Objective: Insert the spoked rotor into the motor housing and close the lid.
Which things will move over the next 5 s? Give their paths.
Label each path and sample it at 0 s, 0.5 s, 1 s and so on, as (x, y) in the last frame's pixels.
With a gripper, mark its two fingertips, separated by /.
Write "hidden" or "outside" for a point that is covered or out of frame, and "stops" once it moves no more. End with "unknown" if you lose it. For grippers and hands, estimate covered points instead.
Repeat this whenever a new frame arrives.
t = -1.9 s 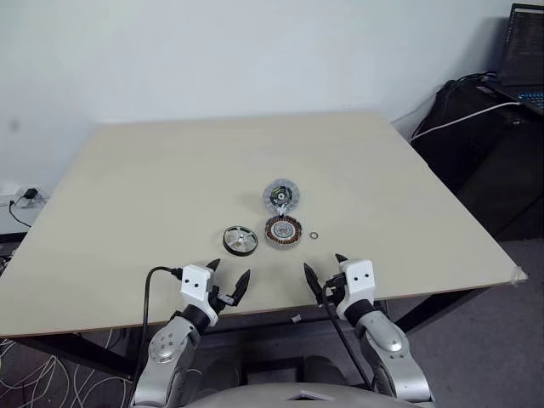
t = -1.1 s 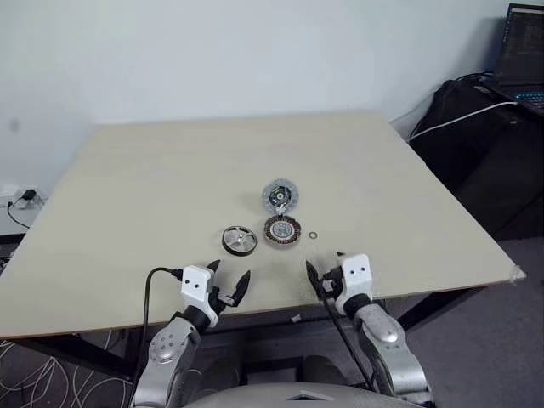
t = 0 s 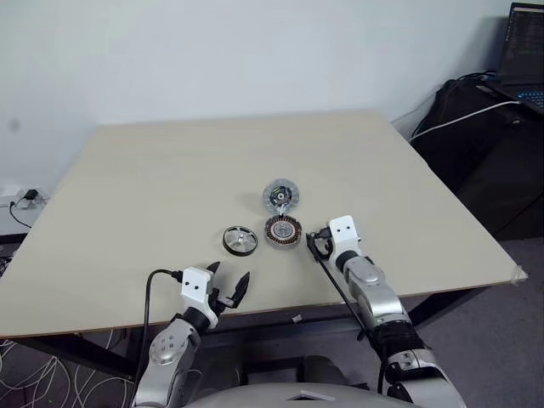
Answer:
right gripper: (306, 233)/(328, 229) (304, 231)/(324, 228) (301, 235)/(318, 230) (304, 235)/(314, 232) (307, 235)/(313, 233) (307, 235)/(313, 233) (308, 234)/(313, 232) (298, 223)/(303, 222) (281, 222)/(286, 221) (275, 225)/(280, 223) (275, 222)/(281, 221)

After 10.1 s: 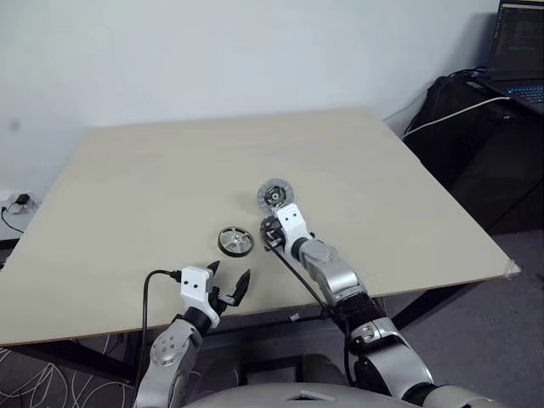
spoked rotor: (235, 241) (235, 241) (235, 241) (240, 240) (240, 240) (240, 240) (242, 240) (234, 232) (245, 224) (272, 195) (291, 196)
round gray motor lid: (275, 196) (275, 196) (275, 196) (280, 195) (280, 195) (280, 195) (284, 195) stops
left gripper: (220, 260)/(250, 269) (219, 259)/(250, 268) (219, 259)/(250, 268) (204, 263)/(232, 259) (215, 247)/(238, 240) (221, 250)/(241, 239) (235, 247)/(240, 241) (228, 241)/(230, 237) (238, 234)/(241, 229) (264, 205)/(267, 201) (283, 206)/(286, 201)
right gripper: (269, 224)/(275, 223) (271, 223)/(280, 220) (266, 224)/(278, 221) (269, 235)/(277, 232) (285, 241)/(288, 239) (286, 245)/(290, 243) (287, 248)/(290, 247) (292, 250)/(294, 248) (294, 251)/(297, 250) (298, 255)/(300, 253) (299, 254)/(302, 252)

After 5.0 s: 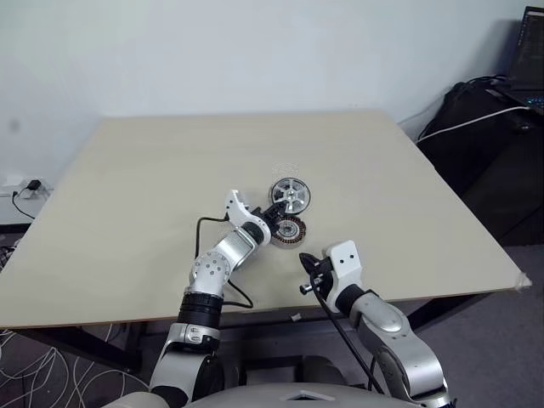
spoked rotor: (291, 196) (289, 211) (288, 216) (289, 221) (287, 227) (285, 227) (283, 229) (281, 229) (278, 229) stops
motor housing with copper coils: (287, 231) (287, 231) (287, 231) (287, 231) (288, 231) (284, 229) (283, 231) (281, 231) (278, 231) stops
left gripper: (283, 206)/(286, 201) (281, 218)/(284, 214) (280, 223)/(282, 219) (278, 228)/(280, 224) (277, 231)/(280, 224) (277, 196)/(280, 190) (258, 213)/(260, 208) (250, 255)/(252, 252) (245, 252)/(247, 252) (247, 252)/(250, 252) (251, 252)/(253, 252)
right gripper: (299, 254)/(302, 252) (299, 257)/(302, 255) (300, 257)/(302, 255) (300, 257)/(303, 255) (301, 257)/(303, 255) (300, 254)/(303, 252) (300, 252)/(303, 251) (292, 231)/(295, 229) (277, 217)/(281, 214) (268, 224)/(273, 221) (275, 226)/(280, 222)

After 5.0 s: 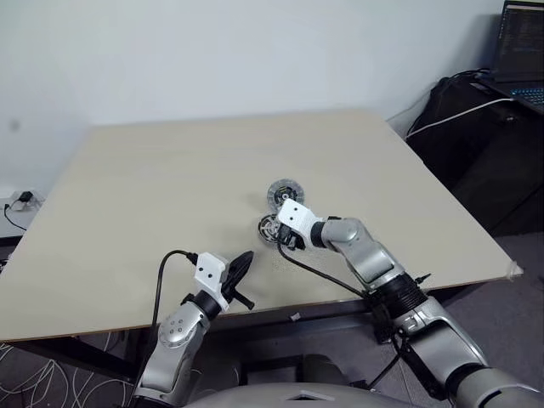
spoked rotor: (276, 229) (278, 229) (279, 229) (278, 229) (278, 228) (285, 231) (290, 244) (285, 253) (281, 254) (278, 251) (267, 252)
motor housing with copper coils: (276, 231) (278, 231) (279, 231) (278, 231) (278, 230) (284, 235) (286, 248) (281, 257) (278, 257) (276, 254) (267, 254)
round gray motor lid: (286, 196) (287, 196) (288, 196) (287, 196) (288, 195) (301, 202) (314, 222) (313, 235) hidden hidden (297, 239)
right gripper: (275, 226)/(280, 222) (274, 229)/(278, 223) (273, 232)/(276, 224) (273, 231)/(276, 224) (273, 230)/(277, 223) (279, 233)/(283, 227) (280, 251)/(285, 239) (270, 266)/(276, 249) (265, 263)/(272, 254) (261, 257)/(267, 250) (244, 247)/(248, 242)

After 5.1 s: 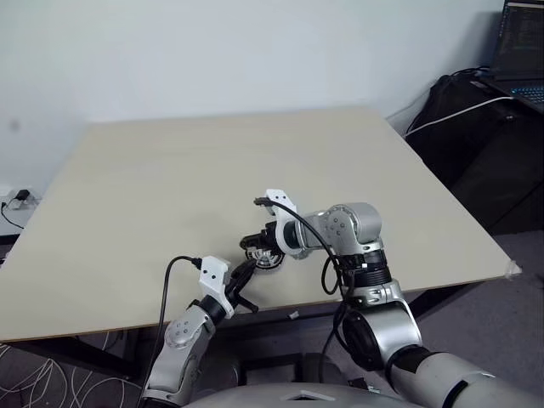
round gray motor lid: (297, 239) (297, 239) (299, 239) (301, 238) (292, 238) (283, 238) (282, 239) (285, 239) (280, 241) (273, 246) (266, 250)
right gripper: (240, 245)/(243, 241) (246, 205)/(248, 202) (327, 204)/(332, 202) (320, 238)/(324, 235) (296, 229)/(301, 227) (273, 221)/(278, 218) (303, 218)/(308, 216) (314, 231)/(318, 229) (292, 245)/(296, 242) (271, 253)/(275, 250) (249, 260)/(253, 257)

